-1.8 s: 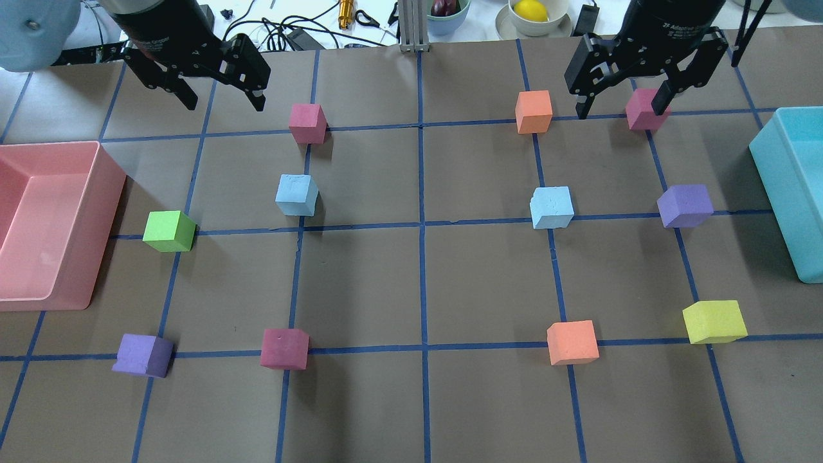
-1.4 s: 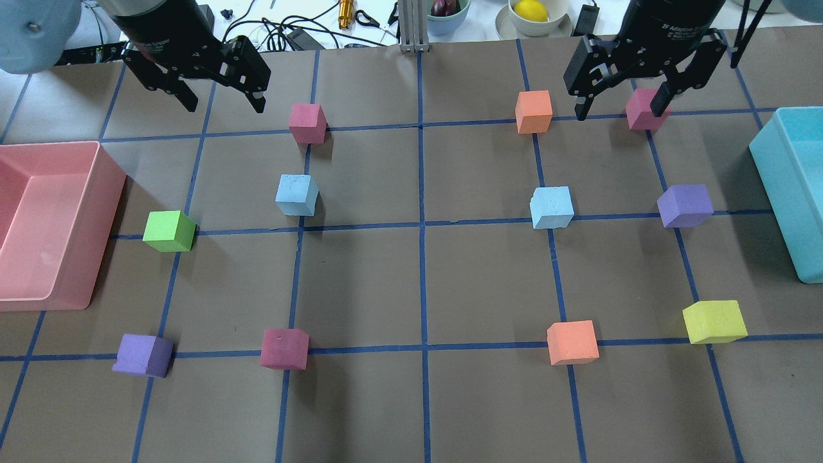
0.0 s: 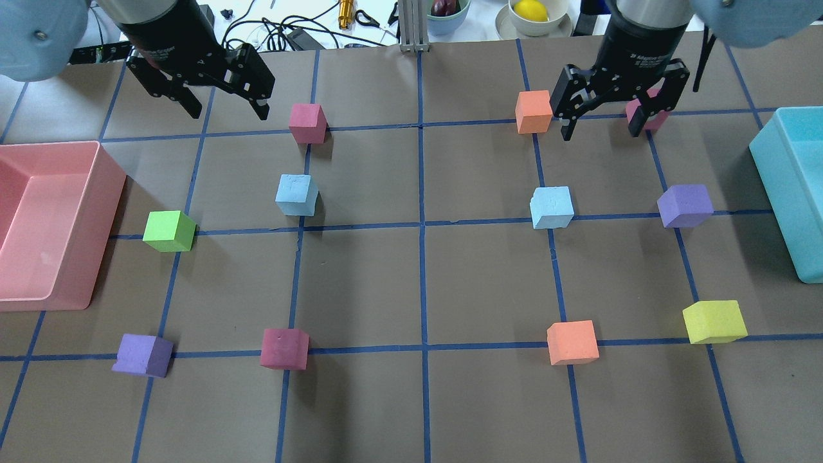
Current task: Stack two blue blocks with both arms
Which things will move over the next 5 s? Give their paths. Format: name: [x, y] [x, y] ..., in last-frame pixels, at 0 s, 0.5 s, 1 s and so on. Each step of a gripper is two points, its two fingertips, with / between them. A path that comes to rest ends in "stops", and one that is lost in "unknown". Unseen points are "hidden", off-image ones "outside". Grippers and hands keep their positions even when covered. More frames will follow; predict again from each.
light blue block: [552, 207] [552, 207] [552, 207] [552, 207] [552, 207] [547, 204] [500, 224] [446, 266] [427, 300] [428, 308] [431, 310]
robot's left gripper: [203, 115]/[264, 116] [214, 129]/[272, 130] [237, 163]/[289, 164] [261, 192]/[308, 193] [272, 198]/[315, 199] [275, 192]/[318, 193] [275, 190]/[314, 191] [282, 190]/[306, 191] [282, 181]/[301, 182] stops
robot's right gripper: [567, 137]/[629, 133] [550, 168]/[602, 162] [542, 195]/[589, 188] [537, 205]/[582, 199] [534, 207]/[577, 201] [538, 202]/[565, 200] [494, 209]/[521, 211] [430, 264]/[458, 266] [415, 295]/[442, 296] [416, 304]/[445, 305] [406, 297]/[455, 300]

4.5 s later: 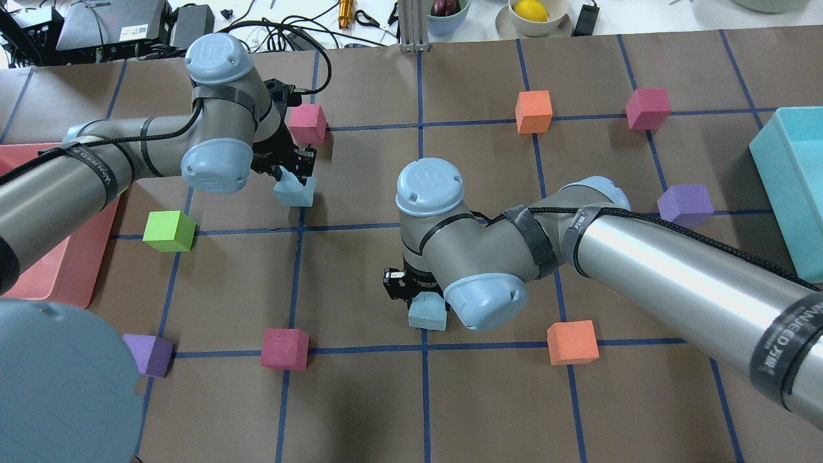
light blue block: [294, 185] [299, 184] [320, 186] [355, 206] [387, 242] [410, 274] [423, 289] [429, 295] [432, 300] stops
robot's left gripper: [284, 181]/[304, 182] [285, 179]/[304, 181] [310, 179]/[330, 181] [337, 196]/[358, 198] [383, 230]/[407, 231] [398, 269]/[422, 270] [412, 282]/[436, 282] [415, 289]/[440, 287] [420, 296]/[444, 295] stops
robot's right gripper: [416, 304]/[446, 305] [406, 296]/[455, 299] [433, 236]/[484, 240] [511, 174]/[565, 178] [553, 150]/[614, 153] [570, 124]/[637, 125] [561, 114]/[628, 117] [566, 118]/[635, 121] [569, 125]/[639, 127] [570, 132]/[640, 134] [570, 133]/[640, 135]

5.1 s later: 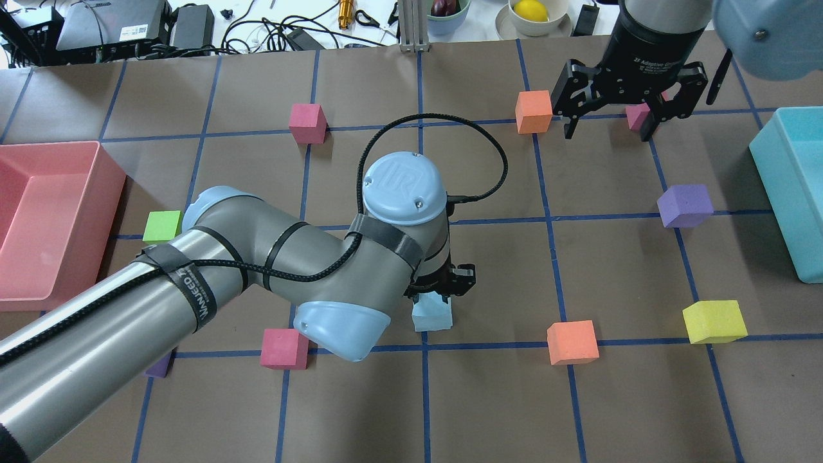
robot's left gripper: [419, 300]/[444, 299] [418, 297]/[442, 295] [417, 297]/[442, 296] [403, 293]/[457, 291] [393, 266]/[448, 263] [318, 230]/[375, 232] [226, 173]/[294, 175] [210, 126]/[279, 126] stops

